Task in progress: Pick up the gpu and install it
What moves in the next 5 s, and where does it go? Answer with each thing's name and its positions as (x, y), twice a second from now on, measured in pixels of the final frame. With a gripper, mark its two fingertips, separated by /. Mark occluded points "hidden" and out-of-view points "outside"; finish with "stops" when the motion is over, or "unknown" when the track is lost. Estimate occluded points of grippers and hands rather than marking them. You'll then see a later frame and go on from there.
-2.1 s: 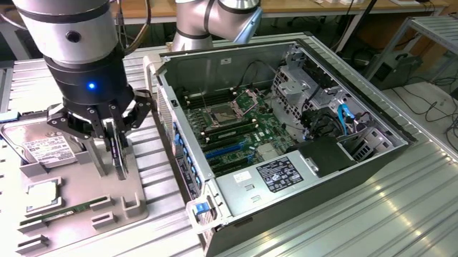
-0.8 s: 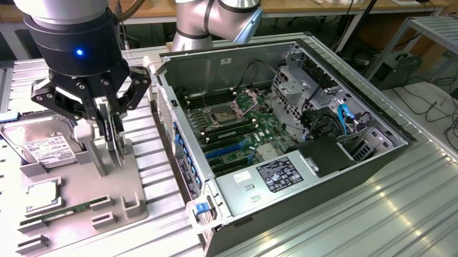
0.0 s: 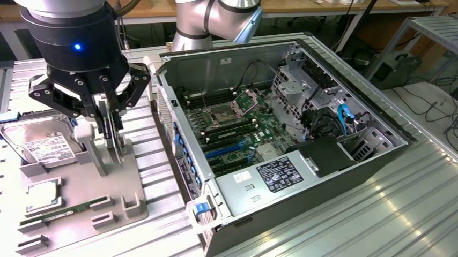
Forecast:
green graphics card with fan: (110, 132) (109, 128) (108, 123) (107, 119) (104, 112) (103, 107) (101, 103) (104, 101) (108, 100) (112, 99) (116, 97)
gripper: (118, 126)/(105, 128) (117, 123)/(104, 126) (115, 118)/(102, 121) (114, 114)/(100, 117) (113, 110)/(99, 113) (112, 106)/(97, 109) (110, 101)/(95, 104) (110, 100)/(95, 103) (113, 100)/(98, 102) (118, 99)/(103, 101) (125, 98)/(111, 100)

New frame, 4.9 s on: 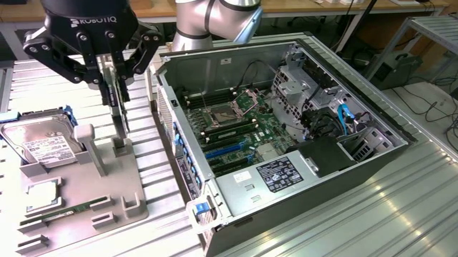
green graphics card with fan: (115, 98) (124, 96) (136, 94) (146, 92) (155, 90) (162, 89) (169, 88) (175, 87) (182, 86) (188, 85) (194, 84)
gripper: (123, 98)/(109, 100) (132, 96)/(119, 99) (142, 95)/(129, 97) (151, 93)/(138, 95) (159, 92)/(146, 94) (166, 90)/(154, 93) (173, 89)/(161, 91) (179, 88)/(167, 90) (185, 87)/(174, 89) (191, 86)/(180, 88) (197, 85)/(186, 87)

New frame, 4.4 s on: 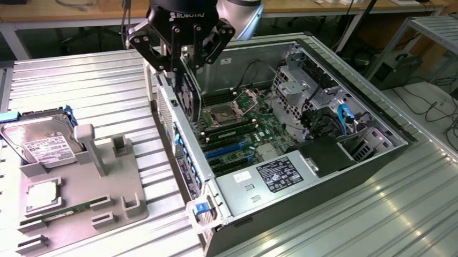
green graphics card with fan: (187, 85) (193, 84) (198, 83) (204, 82) (210, 81) (216, 79) (222, 78) (228, 77) (235, 76) (241, 74) (248, 73)
gripper: (190, 86)/(179, 88) (196, 85)/(185, 87) (201, 84)/(190, 86) (207, 83)/(197, 85) (212, 82)/(202, 84) (217, 81)/(207, 83) (224, 80)/(213, 82) (230, 79)/(220, 81) (237, 78)/(228, 79) (244, 77)/(234, 78) (249, 76)/(240, 78)

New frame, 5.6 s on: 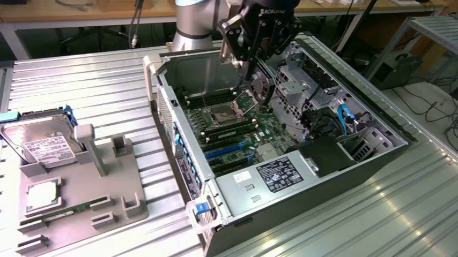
green graphics card with fan: (254, 71) (260, 70) (265, 69) (269, 68) (272, 67) (276, 67) (280, 66) stops
gripper: (255, 75)/(247, 76) (262, 74)/(253, 75) (268, 73)/(259, 74) (274, 72)/(266, 73) (282, 70)/(274, 72) stops

